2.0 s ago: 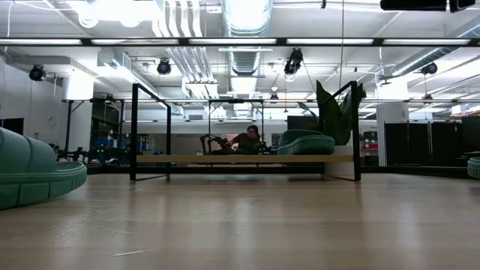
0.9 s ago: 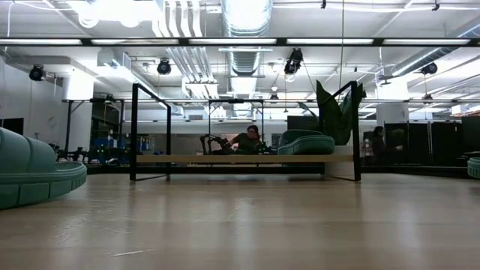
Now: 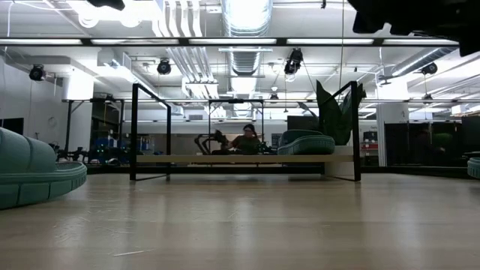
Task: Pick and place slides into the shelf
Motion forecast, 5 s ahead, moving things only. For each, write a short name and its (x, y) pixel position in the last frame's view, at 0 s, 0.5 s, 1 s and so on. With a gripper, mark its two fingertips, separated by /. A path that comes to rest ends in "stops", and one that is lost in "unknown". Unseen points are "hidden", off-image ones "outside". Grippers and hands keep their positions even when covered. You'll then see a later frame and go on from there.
green slide sandal: (31, 170) (31, 170) (31, 170) (31, 170) (31, 170) (31, 170) (31, 170) (32, 168) (32, 162) (42, 127) (67, 87)
robot's left gripper: (118, 4)/outside (71, 37)/(48, 16) outside outside outside outside outside outside outside (23, 106)/(23, 106) (96, 60)/(96, 60)
robot's right gripper: outside (351, 3)/(347, 3) (346, 8)/(342, 8) (341, 13)/(338, 12) stops

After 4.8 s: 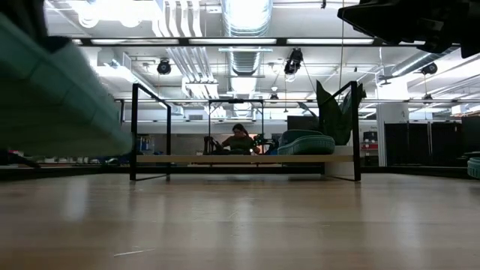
green slide sandal: (49, 100) (93, 66) (153, 40) (201, 31) (220, 36) (231, 51) (240, 70) (242, 99) (247, 112) (249, 121) (255, 131)
robot's left gripper: (56, 70)/(56, 70) (133, 58)/(133, 58) (173, 30)/(173, 30) (205, 16)/(205, 16) (209, 28)/(209, 28) (222, 36)/(222, 36) (227, 56)/(227, 56) (229, 76)/(229, 76) (234, 87)/(234, 87) (236, 97)/(236, 97) (243, 101)/(243, 101)

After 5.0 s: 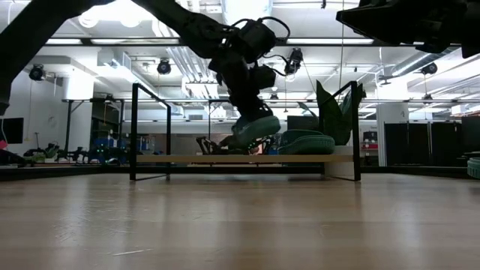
green slide sandal: (255, 131) (255, 137) (256, 139) (258, 140) (259, 141) stops
robot's left gripper: (243, 101)/(243, 101) (243, 108)/(243, 108) (247, 111)/(247, 111) (243, 113)/(243, 113) (246, 114)/(246, 114) (249, 115)/(252, 118) (256, 114)/(261, 120) (261, 87)/(266, 92) (255, 17)/(255, 14) outside outside
robot's right gripper: (340, 17)/(337, 17) (340, 18)/(337, 17) (340, 18)/(337, 17) (340, 18)/(337, 17) (340, 18)/(337, 17) (340, 18)/(337, 17) (340, 19)/(337, 18) (340, 20)/(337, 20) (340, 21)/(337, 20) (336, 23)/(334, 22) (312, 22)/(312, 22)

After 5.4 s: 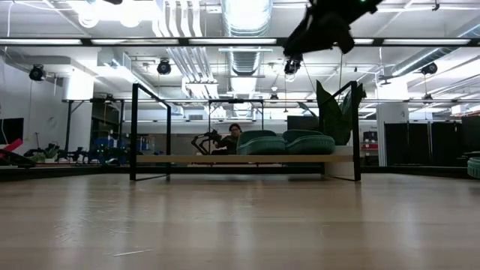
robot's right gripper: (283, 55)/(283, 49) (291, 98)/(289, 91) (293, 115)/(292, 109) (287, 130)/(285, 124) (293, 134)/(290, 128) (293, 133)/(292, 132) (295, 131)/(295, 131) (296, 126)/(296, 126) stops

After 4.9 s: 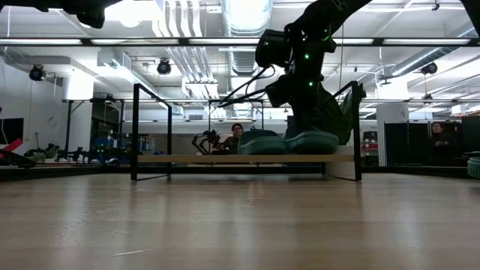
robot's right gripper: (297, 127)/(296, 125) (301, 130)/(297, 123) (289, 121)/(286, 114) (261, 115)/(259, 108) (261, 126)/(258, 119) (259, 130)/(256, 123) (261, 131)/(258, 124) (262, 139)/(259, 131) (259, 133)/(258, 130) (262, 129)/(262, 129) (264, 126)/(264, 125)

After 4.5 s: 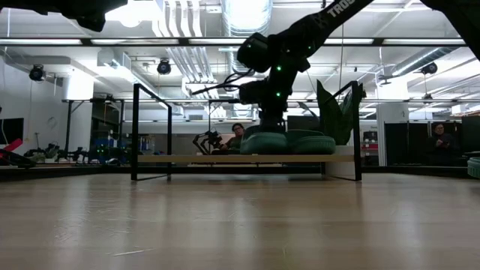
robot's right gripper: (262, 129)/(262, 129) (264, 126)/(264, 125) (267, 130)/(267, 130) (263, 125)/(263, 125) (265, 121)/(265, 121) (267, 128)/(267, 128) (266, 130)/(266, 130) (269, 131)/(269, 131) (269, 134)/(269, 127) (266, 121)/(266, 114) (258, 46)/(259, 46)

